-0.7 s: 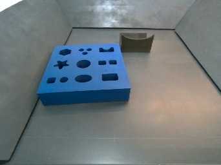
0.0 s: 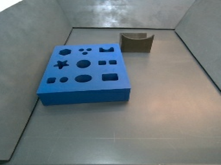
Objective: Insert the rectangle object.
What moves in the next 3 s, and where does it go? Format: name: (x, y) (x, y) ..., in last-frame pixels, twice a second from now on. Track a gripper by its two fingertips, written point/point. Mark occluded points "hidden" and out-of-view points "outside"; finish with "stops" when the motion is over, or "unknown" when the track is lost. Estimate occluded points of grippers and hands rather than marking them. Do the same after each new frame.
light blue rectangular block: hidden (97, 11) (96, 35) (105, 46) (111, 54) (113, 55) (108, 61)
gripper: outside (108, 5)/(91, 1) (105, 38)/(94, 32) (115, 55)/(106, 49) (118, 57)/(112, 50) (115, 59)/(113, 52) (111, 64)/(109, 56)

